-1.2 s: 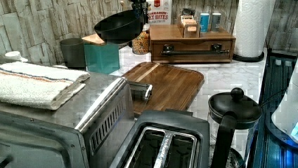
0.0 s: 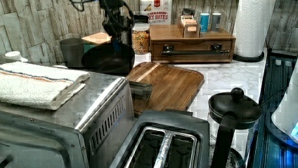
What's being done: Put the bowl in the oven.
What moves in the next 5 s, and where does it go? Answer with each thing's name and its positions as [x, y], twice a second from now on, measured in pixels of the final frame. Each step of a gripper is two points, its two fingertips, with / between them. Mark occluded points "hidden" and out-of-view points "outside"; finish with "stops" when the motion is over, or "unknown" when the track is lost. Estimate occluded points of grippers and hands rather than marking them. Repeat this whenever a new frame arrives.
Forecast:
black bowl: [108, 60] [101, 84] hidden hidden hidden hidden hidden hidden hidden hidden hidden
robot gripper: [116, 52]/[118, 51] [98, 81]/[101, 81] [84, 92]/[87, 92] [78, 94]/[81, 94] [74, 98]/[78, 99] [74, 91]/[85, 95] [77, 72]/[98, 81] [78, 51]/[98, 60] [79, 44]/[100, 52] [77, 44]/[98, 54] [77, 45]/[98, 55]

